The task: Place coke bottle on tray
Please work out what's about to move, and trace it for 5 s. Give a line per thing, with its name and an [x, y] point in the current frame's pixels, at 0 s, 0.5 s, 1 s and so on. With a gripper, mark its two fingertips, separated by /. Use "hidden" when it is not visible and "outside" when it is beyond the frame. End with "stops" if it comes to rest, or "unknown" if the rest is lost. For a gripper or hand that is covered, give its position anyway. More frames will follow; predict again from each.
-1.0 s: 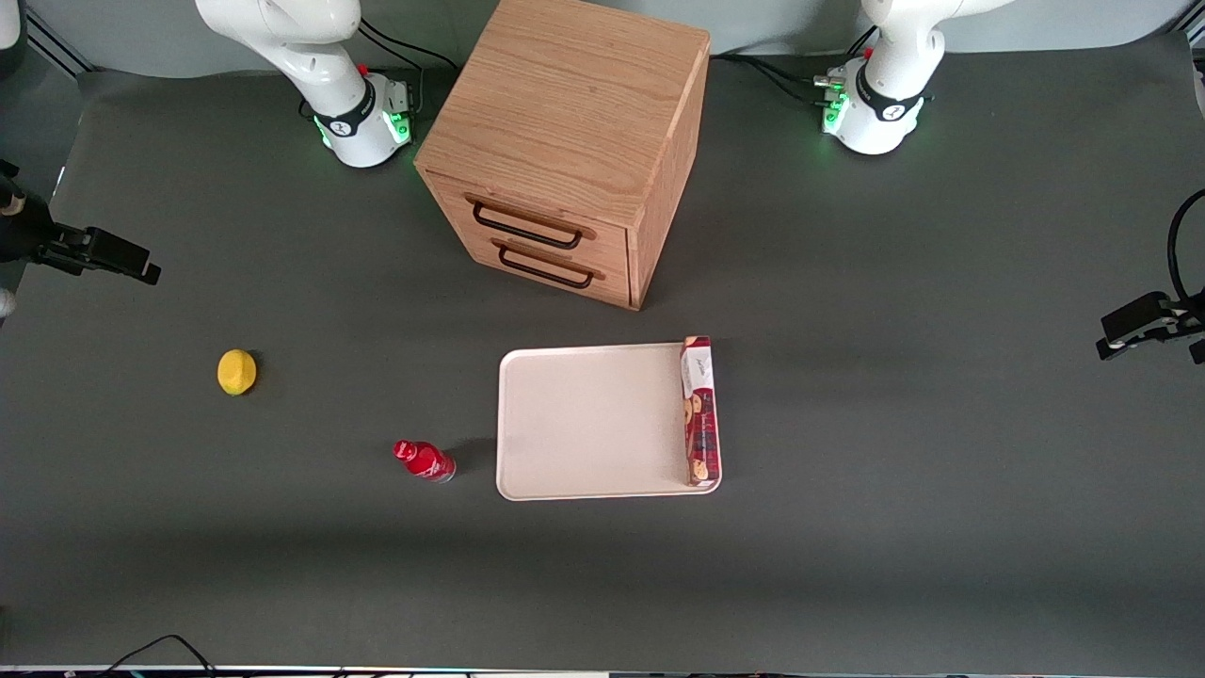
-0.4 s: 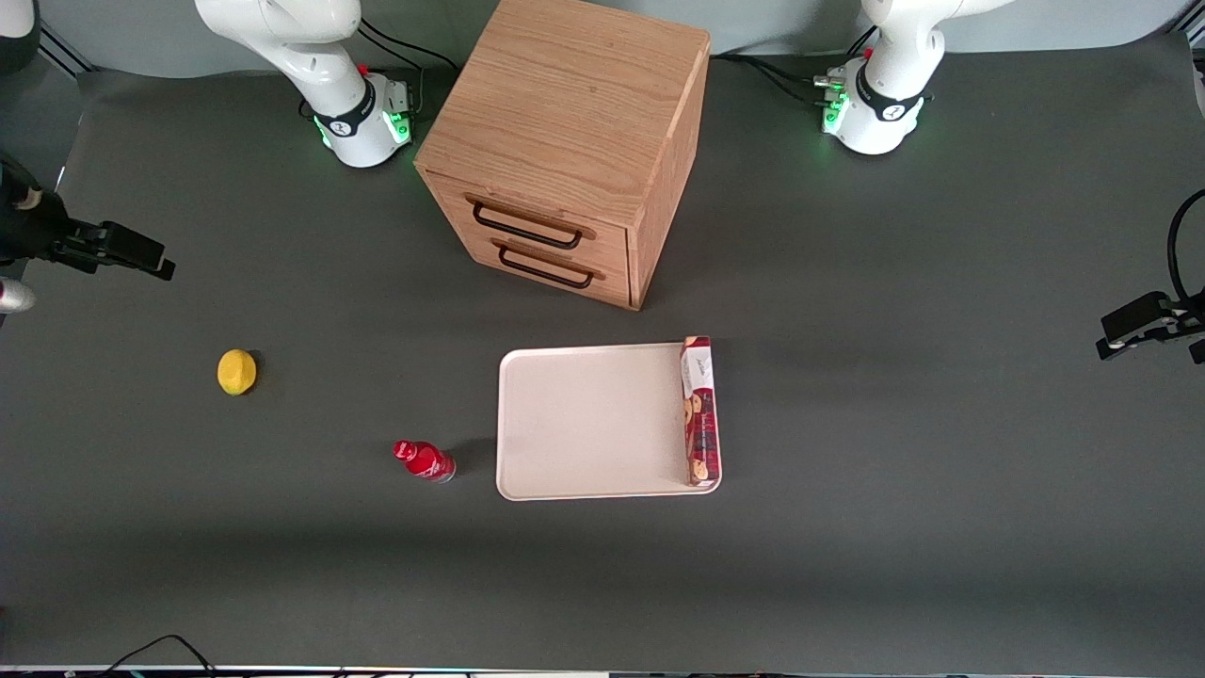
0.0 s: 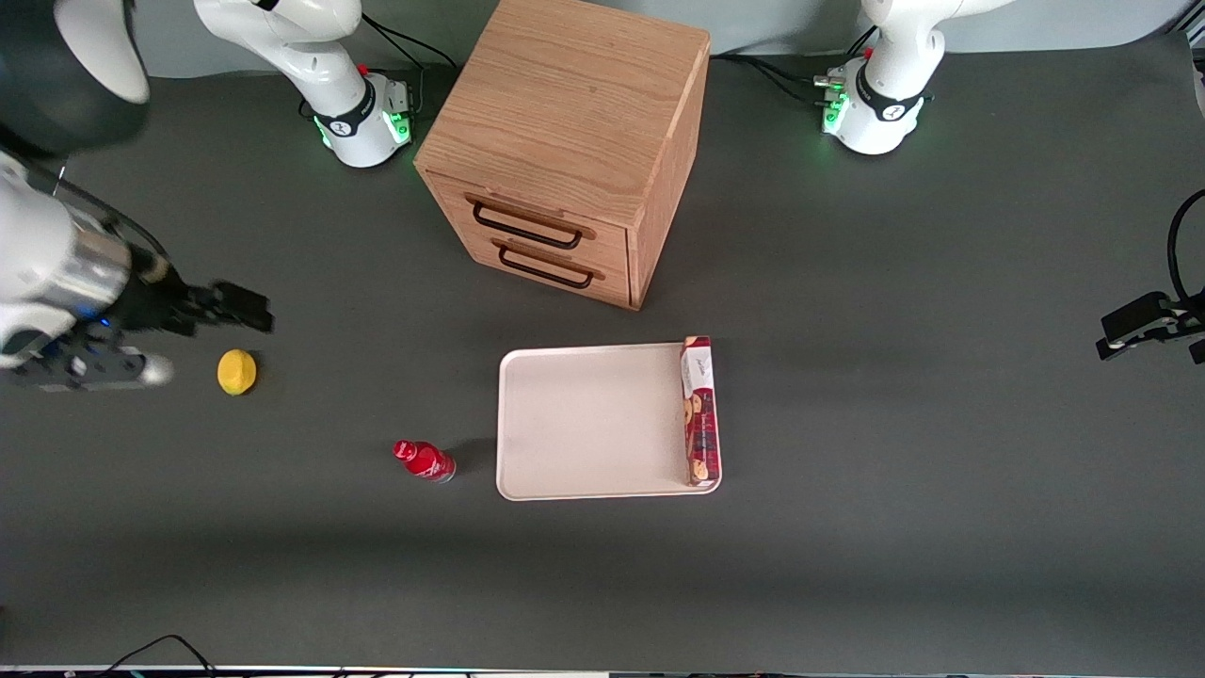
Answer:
red coke bottle: [425, 460] [425, 460] [425, 460] [425, 460] [416, 458] [431, 412] [490, 412] [548, 412] stops
gripper: [193, 325]/[264, 321] [335, 424]/[395, 435] [380, 451]/[435, 464] [393, 455]/[428, 462] [390, 453]/[410, 456] [392, 402]/[414, 405] [491, 411]/[511, 417] [507, 411]/[541, 424] [362, 374]/[428, 392] [88, 255]/[165, 266] [121, 245]/[191, 255]

